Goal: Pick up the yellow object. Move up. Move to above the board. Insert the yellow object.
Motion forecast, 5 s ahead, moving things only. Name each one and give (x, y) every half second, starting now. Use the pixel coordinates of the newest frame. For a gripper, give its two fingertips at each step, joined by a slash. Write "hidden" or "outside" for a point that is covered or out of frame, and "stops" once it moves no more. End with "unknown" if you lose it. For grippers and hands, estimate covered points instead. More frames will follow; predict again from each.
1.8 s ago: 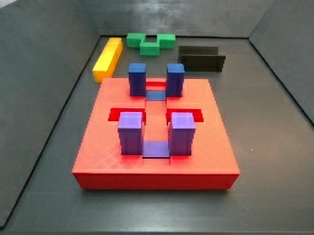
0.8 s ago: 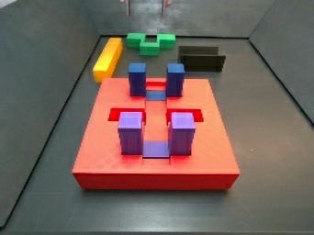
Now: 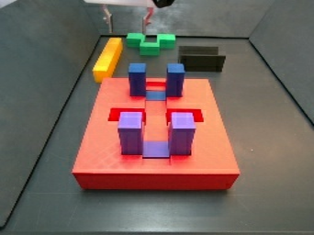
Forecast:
gripper: (143, 32)/(112, 30) (129, 40)/(99, 38) (120, 48)/(91, 45) (119, 51)/(91, 48) (119, 59)/(92, 56) (114, 60)/(97, 58) (112, 60)/(99, 58) (113, 60)/(100, 58) (111, 60)/(99, 59) (108, 44)/(95, 42) outside

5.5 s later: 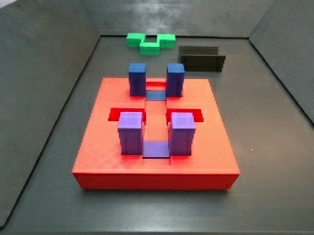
yellow rectangular bar: hidden hidden hidden hidden hidden (188, 11) (180, 30) (168, 46) (165, 60) (165, 72) (161, 80)
gripper: outside outside outside outside outside outside (191, 24)/(162, 22) (181, 39)/(153, 37) (178, 51)/(151, 49) (178, 69)/(153, 67) (173, 75)/(149, 73)

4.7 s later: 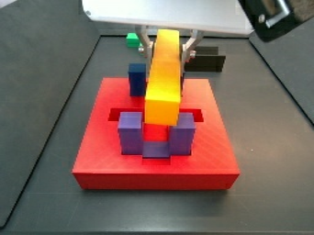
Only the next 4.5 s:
yellow rectangular bar: (164, 76) (159, 82) (155, 88) (154, 91) (156, 91) (159, 94) (155, 103) (157, 112) (158, 121) (158, 124)
gripper: (177, 71)/(152, 69) (170, 77)/(146, 76) (166, 83)/(141, 82) (165, 85)/(141, 83) (166, 84)/(142, 82) (169, 87)/(146, 85) (165, 95)/(142, 93) (166, 103)/(144, 100) (167, 112)/(146, 110) (166, 116)/(145, 113)

